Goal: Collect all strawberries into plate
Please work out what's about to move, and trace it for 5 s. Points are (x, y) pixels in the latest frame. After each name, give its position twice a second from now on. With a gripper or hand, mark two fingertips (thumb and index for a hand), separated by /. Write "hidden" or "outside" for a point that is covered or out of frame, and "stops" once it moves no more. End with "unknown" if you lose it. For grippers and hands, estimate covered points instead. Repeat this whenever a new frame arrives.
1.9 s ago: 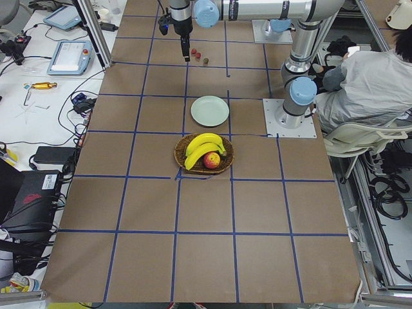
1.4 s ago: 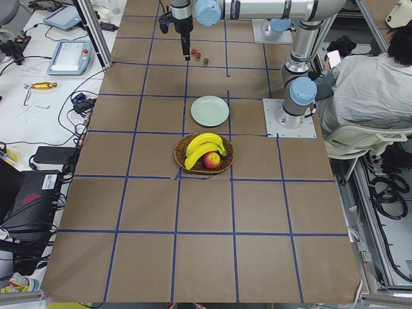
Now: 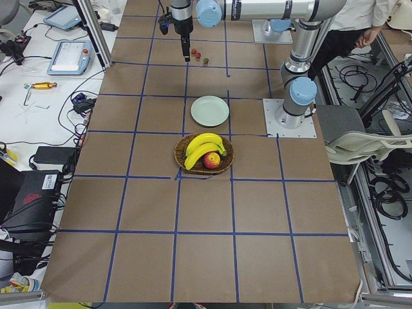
robot's left gripper: (188, 62)/(187, 49) (189, 62)/(189, 49) (190, 62)/(190, 49) (191, 62)/(190, 50) (190, 62)/(189, 50) (187, 64)/(186, 51) (184, 65)/(184, 52) (184, 66)/(184, 54) (183, 66)/(183, 54) (186, 72)/(185, 59) (186, 74)/(185, 61)
robot's right gripper: outside (192, 3)/outside (191, 24)/(189, 16) (192, 38)/(189, 31) (193, 43)/(190, 35) (193, 41)/(190, 33) (193, 41)/(190, 32) (194, 42)/(192, 34) (195, 42)/(192, 34) (196, 45)/(193, 37) (197, 50)/(193, 43)

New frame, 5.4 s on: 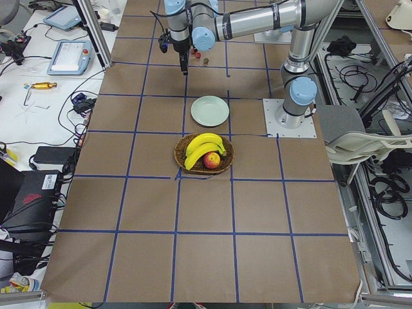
red strawberry: (194, 52) (194, 52) hidden hidden hidden hidden hidden (197, 71) (198, 74) stops
robot's left gripper: (186, 75)/(186, 62) (185, 76)/(184, 63) (184, 76)/(184, 63) (184, 76)/(184, 63) (184, 76)/(184, 64) (183, 81)/(181, 68) (183, 83)/(181, 69) (183, 83)/(181, 70) (182, 82)/(181, 69) (184, 80)/(183, 67) (186, 82)/(185, 69)
robot's right gripper: (195, 51)/(192, 44) (196, 52)/(192, 46) (194, 51)/(193, 48) (189, 40)/(187, 37) (193, 46)/(191, 44) (196, 61)/(194, 58) (199, 69)/(197, 67) (200, 70)/(196, 65) (201, 56)/(195, 48) (201, 50)/(194, 43) (199, 53)/(194, 45)

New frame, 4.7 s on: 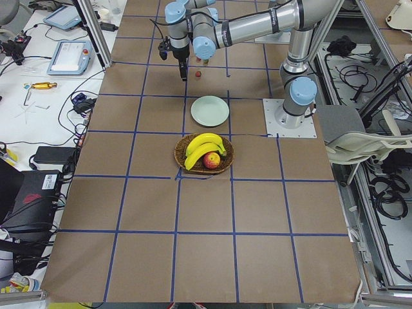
human hand: outside outside outside outside outside outside outside (400, 149)/(391, 151) (392, 150)/(392, 156) (395, 165)/(397, 173) (403, 186)/(404, 193)
robot's left gripper: (185, 81)/(184, 68) (186, 82)/(185, 70) (188, 82)/(187, 70) (188, 82)/(187, 69) (188, 82)/(187, 69) (188, 82)/(187, 69) (188, 82)/(187, 69) (187, 82)/(187, 69) (185, 92)/(184, 78) (187, 97)/(185, 83) (187, 97)/(186, 83)
robot's right gripper: (201, 51)/(194, 44) (198, 53)/(196, 45) (197, 56)/(198, 47) (198, 59)/(198, 50) (198, 60)/(199, 53) (199, 59)/(199, 56) (195, 55)/(195, 51) (188, 51)/(188, 48) (191, 58)/(191, 55) (199, 70)/(198, 66) (202, 79)/(201, 75)

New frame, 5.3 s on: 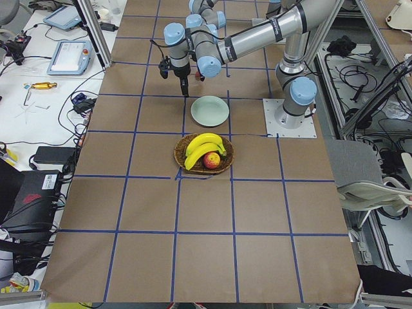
robot's left gripper: (187, 97)/(186, 83) (187, 97)/(186, 84) (186, 96)/(186, 83) (187, 89)/(187, 76) (188, 84)/(188, 71) stops
robot's right gripper: (202, 80)/(201, 77) (203, 81)/(202, 75) (205, 69)/(203, 60) (204, 55)/(200, 46) (208, 60)/(204, 52) (208, 63)/(203, 55) (209, 63)/(205, 57) (206, 61)/(204, 58) (196, 56)/(195, 53) (201, 64)/(200, 61) (208, 68)/(206, 65)

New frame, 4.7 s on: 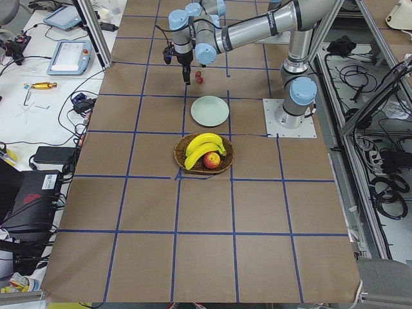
greenish strawberry: (204, 63) (206, 66) (208, 69) stops
human hand: outside outside outside outside (370, 284)/(363, 282) (379, 287)/(376, 289) outside outside outside outside outside
robot's left gripper: (189, 85)/(189, 72) (189, 85)/(189, 72) (189, 86)/(189, 73) (188, 85)/(188, 73) (189, 80)/(189, 67) (191, 77)/(192, 65) (193, 81)/(194, 70) (192, 85)/(197, 73) (193, 84)/(199, 73) (196, 84)/(201, 74) (198, 84)/(202, 75)
robot's right gripper: (204, 67)/(203, 64) (209, 69)/(207, 66) (210, 71)/(206, 65) (207, 62)/(202, 53) (202, 28)/(199, 19) (202, 8)/outside outside outside (202, 3)/outside stops

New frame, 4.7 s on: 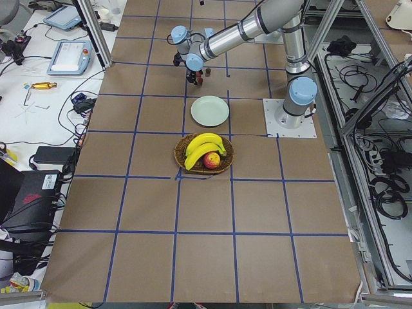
red strawberry: (200, 80) (200, 80) (200, 80) (199, 80) (196, 89) (197, 98) (200, 106) (203, 114) (204, 118) stops
robot's left gripper: (196, 84)/(201, 74) (198, 84)/(203, 76) (199, 84)/(202, 79) (199, 84)/(201, 79) (194, 88)/(197, 84) (201, 110)/(204, 105) (203, 117)/(207, 109) (198, 108)/(204, 96) (192, 87)/(194, 75) (191, 77)/(189, 66) (194, 75)/(189, 65)

